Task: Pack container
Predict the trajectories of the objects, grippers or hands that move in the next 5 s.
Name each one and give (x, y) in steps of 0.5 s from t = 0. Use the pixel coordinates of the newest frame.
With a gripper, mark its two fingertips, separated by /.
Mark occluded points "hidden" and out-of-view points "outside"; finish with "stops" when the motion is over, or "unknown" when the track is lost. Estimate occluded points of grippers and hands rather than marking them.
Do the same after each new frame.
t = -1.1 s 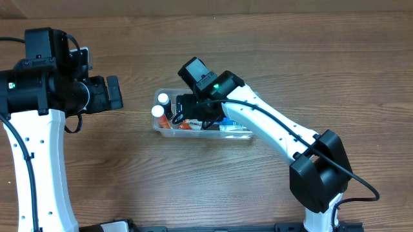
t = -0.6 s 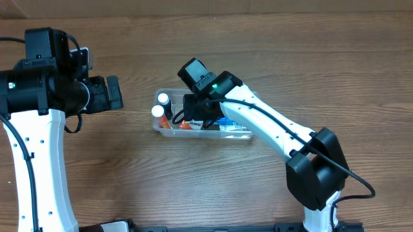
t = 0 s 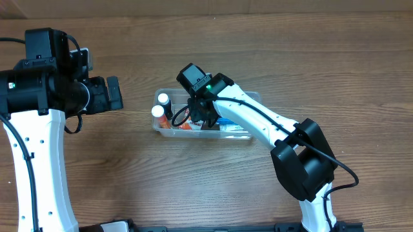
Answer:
robot's left gripper: (82, 106)/(121, 97) (82, 106)/(121, 97) (91, 63)/(131, 64) (102, 69)/(139, 71) (90, 130)/(133, 136) (94, 162)/(136, 165) (96, 170)/(138, 173) stops
robot's right gripper: (199, 116)/(214, 113) (201, 115)/(221, 109) (291, 40)/(327, 49) (314, 46)/(349, 59) (316, 118)/(351, 132) (322, 131)/(358, 145) (322, 128)/(357, 141) (314, 118)/(352, 117) (291, 134)/(327, 128) stops

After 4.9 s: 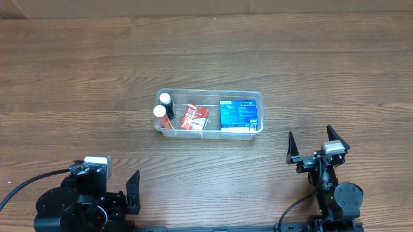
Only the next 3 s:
robot's left gripper: (97, 170)/(138, 173) (93, 166)/(135, 168) (87, 134)/(127, 131) (95, 140)/(130, 136) stops

